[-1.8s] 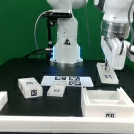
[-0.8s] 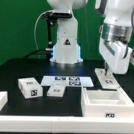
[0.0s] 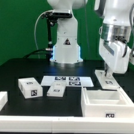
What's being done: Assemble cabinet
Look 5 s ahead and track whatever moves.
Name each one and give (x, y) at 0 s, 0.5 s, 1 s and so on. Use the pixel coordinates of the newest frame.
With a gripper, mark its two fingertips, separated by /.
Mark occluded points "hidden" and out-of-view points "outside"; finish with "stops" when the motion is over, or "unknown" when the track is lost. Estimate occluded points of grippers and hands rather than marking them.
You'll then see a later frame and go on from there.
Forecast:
white cabinet door panel: (107, 80) (107, 80) (108, 80) (108, 80) (109, 80) (108, 80) (107, 81) (107, 81) (108, 82) (108, 83) (110, 86)
gripper: (108, 76)/(109, 77) (108, 77)/(109, 77) (108, 77)/(109, 78) (109, 77)/(109, 78) (110, 76)/(110, 77) (109, 77)/(109, 77) (108, 77)/(109, 78) (108, 77)/(108, 78) (107, 76)/(108, 77) (109, 79)/(109, 79) (110, 81)/(111, 82)

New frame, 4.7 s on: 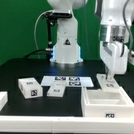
white cabinet door panel: (108, 83) (111, 87) (114, 92) (115, 93) (117, 97) (116, 97) stops
gripper: (109, 79)/(110, 80) (110, 81)/(111, 82) (115, 88)/(116, 88) (116, 89)/(117, 90) (118, 93)/(119, 93) (118, 92)/(119, 93) (111, 79)/(119, 85) (109, 78)/(119, 87) (92, 72)/(101, 77) (84, 74)/(92, 78) (80, 75)/(86, 80)

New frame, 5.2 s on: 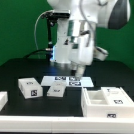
gripper: (72, 76)/(77, 79) (50, 75)/(51, 77) (56, 75)/(57, 77) (60, 79)/(61, 82) (57, 80)/(59, 83) (68, 72)/(69, 71) (52, 84)/(55, 90) (51, 84)/(54, 90) (50, 84)/(53, 89) (51, 85)/(55, 90) (48, 85)/(52, 90)

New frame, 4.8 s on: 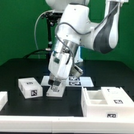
gripper: (50, 85)/(54, 90) (49, 81)/(52, 85) (53, 71)/(55, 71) (48, 77)/(55, 80) (47, 75)/(58, 78) (50, 68)/(60, 68) (51, 68)/(63, 68) (56, 63)/(80, 63) (56, 58)/(83, 60) (60, 60)/(87, 60) (60, 59)/(86, 61)

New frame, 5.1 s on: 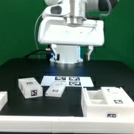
white cabinet door panel: (56, 89) (56, 89) (56, 89) (56, 89) (56, 89) (56, 89) (56, 89) (56, 89) (56, 89) (56, 89) (62, 88)
gripper: (58, 60)/(83, 61) (39, 62)/(62, 62) (37, 64)/(50, 62) (44, 83)/(58, 77) (45, 84)/(59, 78) (54, 87)/(61, 80) (55, 87)/(63, 79) (54, 88)/(61, 81) (51, 91)/(56, 83) (51, 90)/(55, 84) (61, 85)/(61, 85)

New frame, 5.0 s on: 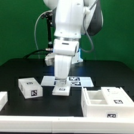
white cabinet door panel: (116, 97) (116, 97) (116, 97) (116, 97) (116, 97) (113, 95) stops
white cabinet door panel: (62, 88) (61, 85) (74, 82) (85, 80) (87, 81) (87, 82) (87, 82) (90, 81) (95, 79) (87, 81) (80, 79)
gripper: (61, 85)/(61, 85) (61, 81)/(61, 81) (80, 77)/(80, 77) (83, 77)/(83, 76) (87, 77)/(87, 76) (88, 79)/(87, 78) (87, 79)/(87, 78) (89, 78)/(89, 78) (95, 76)/(94, 76) (84, 76)/(84, 76) (81, 75)/(81, 75)

